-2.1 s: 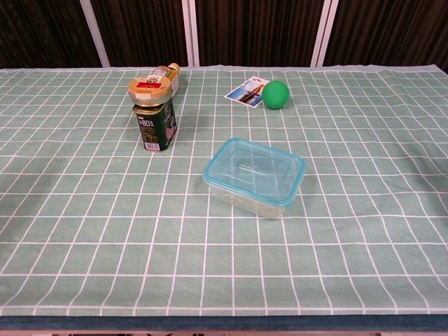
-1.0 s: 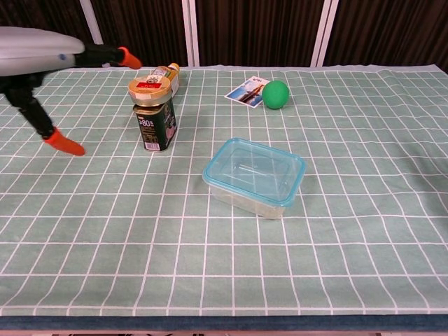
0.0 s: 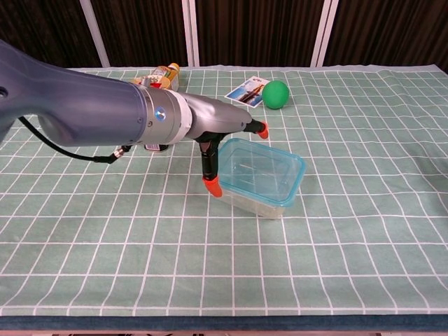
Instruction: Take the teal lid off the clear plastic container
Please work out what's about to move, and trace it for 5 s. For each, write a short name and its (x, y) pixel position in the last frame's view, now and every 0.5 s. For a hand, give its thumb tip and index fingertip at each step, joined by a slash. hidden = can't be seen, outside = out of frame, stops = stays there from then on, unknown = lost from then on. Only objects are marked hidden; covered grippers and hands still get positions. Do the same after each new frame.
teal plastic lid: (255, 171) (255, 171) (262, 166) (264, 165) (266, 165) (271, 167) (276, 171) stops
clear plastic container: (253, 183) (254, 183) (261, 177) (263, 177) (264, 177) (270, 179) (274, 183) stops
left robot hand: (220, 196)/(266, 137) (228, 202)/(272, 146) (236, 196)/(280, 138) (236, 196)/(285, 137) (237, 195)/(287, 138) (243, 199)/(290, 141) (249, 204)/(294, 145) (251, 207)/(294, 149) stops
right robot hand: outside outside outside outside (354, 186)/(351, 106) (326, 202)/(328, 126) (320, 206)/(325, 133) (318, 210)/(324, 138) (314, 214)/(320, 142) (310, 211)/(319, 139) (308, 207)/(320, 135)

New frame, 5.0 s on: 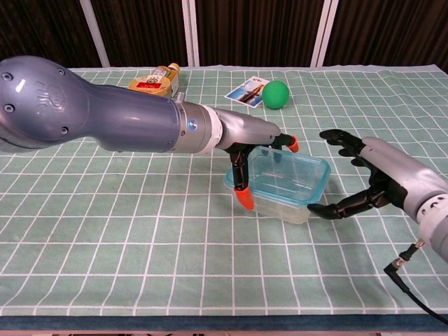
teal plastic lid: (278, 174) (279, 173) (286, 172) (295, 170) (300, 166) (302, 161) (306, 158) (318, 143) (343, 127) (318, 142) (318, 142)
clear plastic container: (277, 186) (278, 188) (284, 189) (291, 191) (294, 189) (296, 191) (300, 201) (304, 223) stops
left robot hand: (251, 209)/(295, 151) (253, 210)/(297, 153) (254, 213)/(299, 158) (255, 212)/(304, 158) (251, 202)/(302, 148) (245, 190)/(297, 135) (235, 158)/(287, 99) (221, 135)/(273, 71) (204, 121)/(256, 55) (160, 111)/(214, 39) (0, 105)/(46, 36)
right robot hand: (308, 207)/(320, 135) (308, 200)/(324, 130) (312, 195)/(327, 122) (317, 190)/(327, 125) (322, 183)/(322, 148) (329, 170)/(323, 163) (333, 154)/(326, 152) (335, 121)/(330, 119) (353, 104)/(346, 93) (371, 104)/(391, 49) outside

